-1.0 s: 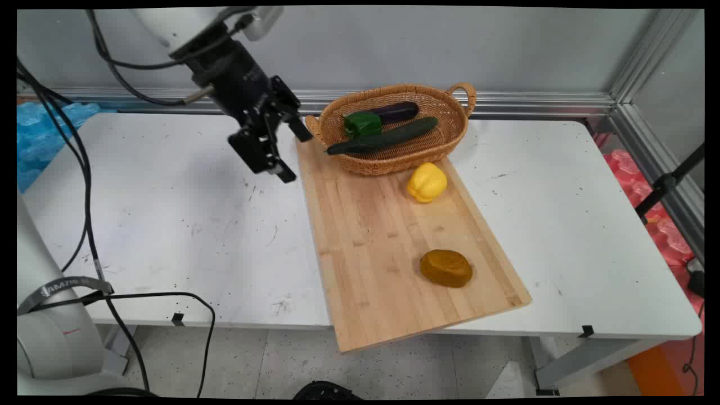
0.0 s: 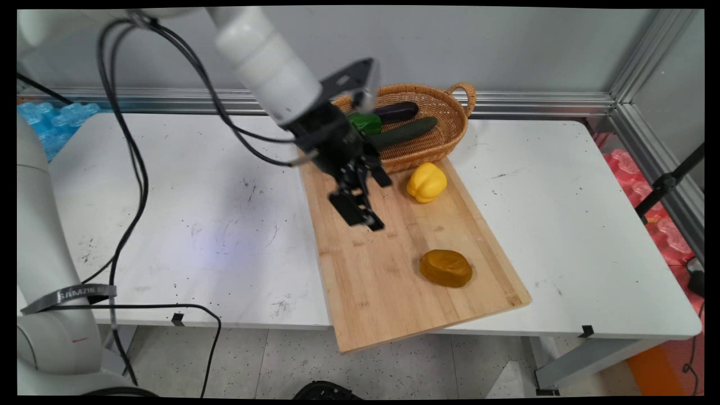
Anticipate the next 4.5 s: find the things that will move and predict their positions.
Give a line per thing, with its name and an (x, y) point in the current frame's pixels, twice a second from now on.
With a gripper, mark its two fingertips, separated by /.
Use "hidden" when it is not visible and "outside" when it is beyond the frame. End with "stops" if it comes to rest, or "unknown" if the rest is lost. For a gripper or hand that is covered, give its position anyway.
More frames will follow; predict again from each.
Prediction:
brown potato: (446, 268) (446, 268) (446, 268) (446, 268) (447, 256) (439, 213) (416, 149) (403, 99) (414, 100) (424, 119)
black robot gripper: (377, 226)/(386, 183) (401, 247)/(407, 208) (425, 268)/(428, 232) (446, 284)/(446, 252) (446, 271)/(447, 240) (436, 228)/(437, 200) (422, 160)/(412, 138) (417, 104)/(395, 92) (429, 104)/(404, 94) (436, 124)/(411, 111)

